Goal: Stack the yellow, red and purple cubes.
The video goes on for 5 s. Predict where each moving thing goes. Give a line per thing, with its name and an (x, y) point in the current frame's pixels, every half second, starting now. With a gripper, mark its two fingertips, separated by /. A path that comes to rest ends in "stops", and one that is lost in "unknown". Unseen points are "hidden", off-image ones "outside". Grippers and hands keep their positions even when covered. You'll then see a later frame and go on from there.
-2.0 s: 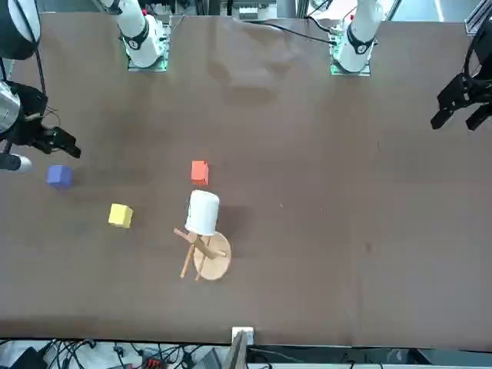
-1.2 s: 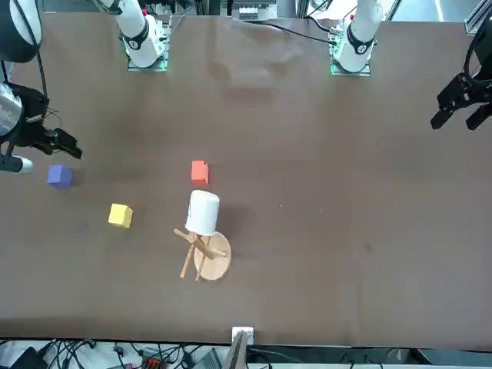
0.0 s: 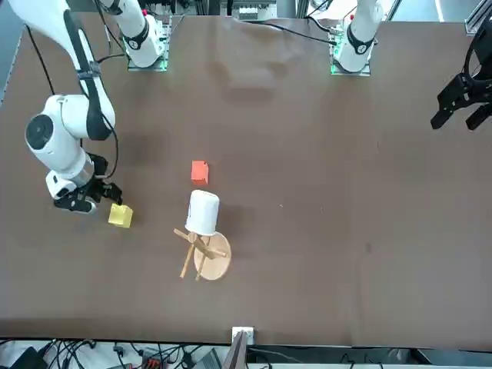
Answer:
yellow cube: (121, 216) (121, 216) (121, 216) (121, 216) (121, 216) (121, 218) (127, 200) (132, 182) (136, 168) (131, 166) (128, 164)
left gripper: (121, 202)/(98, 201) (125, 211)/(104, 209) (126, 214)/(105, 212) (128, 216)/(107, 214) (129, 218)/(108, 216) (130, 219)/(111, 217) (136, 201)/(117, 199) (141, 182)/(123, 182) (144, 168)/(126, 168) (140, 165)/(122, 165) (138, 164)/(118, 163)

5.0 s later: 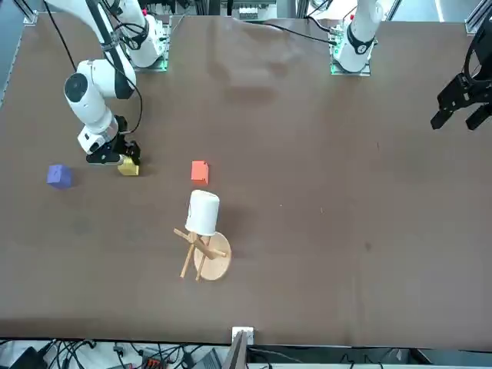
red cube: (200, 173) (200, 173) (200, 173) (200, 173) (200, 173) (200, 173) (200, 173) (200, 173) (199, 174) (195, 177) (180, 180)
left gripper: (138, 164)/(118, 163) (140, 165)/(119, 166) (165, 166)/(145, 167) (191, 164)/(171, 165) (201, 167)/(181, 168) (204, 170)/(186, 170) (206, 171)/(188, 171) (208, 172)/(190, 172) (207, 174)/(190, 173) (202, 176)/(186, 174) (188, 179)/(171, 177)

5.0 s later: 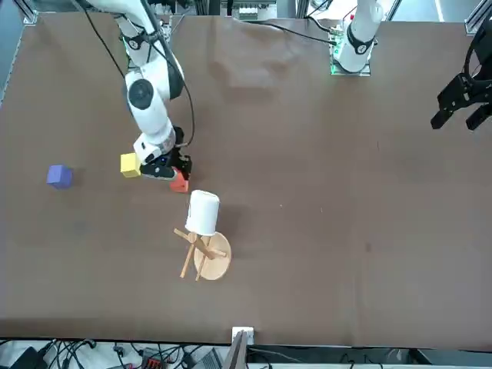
red cube: (180, 180) (154, 178) (122, 175) (108, 168) (114, 159) (116, 156) (119, 156) (122, 156) stops
left gripper: (188, 179)/(171, 177) (161, 178)/(144, 175) (129, 173)/(111, 172) (115, 166)/(98, 165) (120, 156)/(103, 156) (123, 153)/(106, 153) (125, 153)/(108, 153) (128, 154)/(111, 154) stops

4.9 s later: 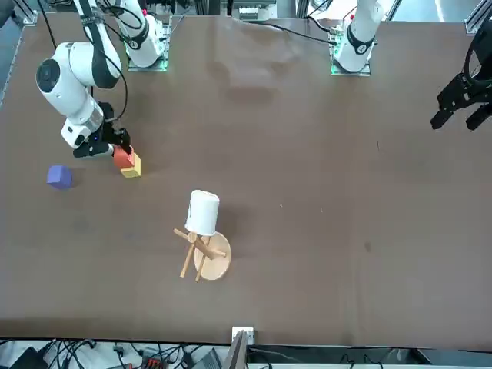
left gripper: (130, 153)/(113, 154) (130, 153)/(113, 154) (131, 152)/(111, 154) (130, 152)/(108, 154) (128, 152)/(105, 154) (111, 152)/(88, 154) (81, 152)/(58, 154) (62, 162)/(40, 165) (63, 172)/(41, 175) (65, 173)/(43, 176) (68, 174)/(46, 176)

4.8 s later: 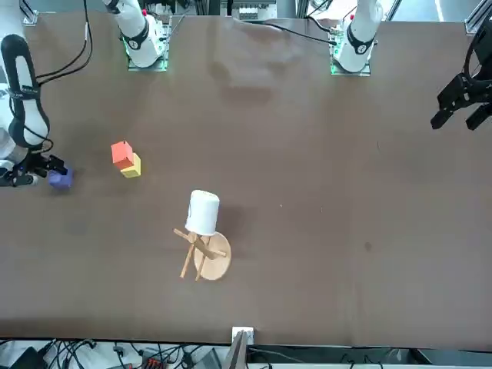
purple cube: (61, 177) (63, 177) (64, 177) (75, 170) (94, 154) (108, 150) (111, 150) stops
left gripper: (66, 173)/(45, 176) (69, 175)/(48, 177) (72, 176)/(51, 177) (83, 168)/(62, 169) (101, 151)/(81, 153) (116, 148)/(95, 148) (120, 148)/(99, 148) stops

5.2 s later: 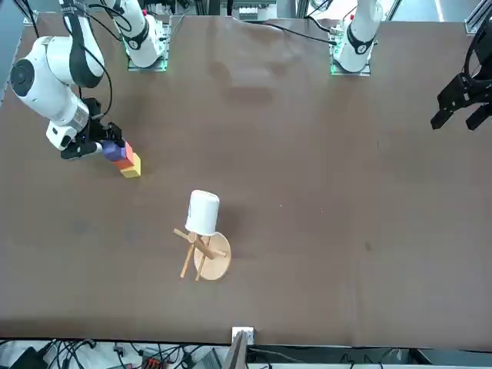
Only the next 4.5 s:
left gripper: (124, 146)/(102, 147) (125, 145)/(101, 147) (124, 145)/(100, 147) (116, 143)/(92, 146) (101, 138)/(76, 140) (71, 121)/(43, 121) (53, 121)/(23, 119) (61, 130)/(31, 128) (70, 138)/(39, 136) (74, 142)/(43, 141)

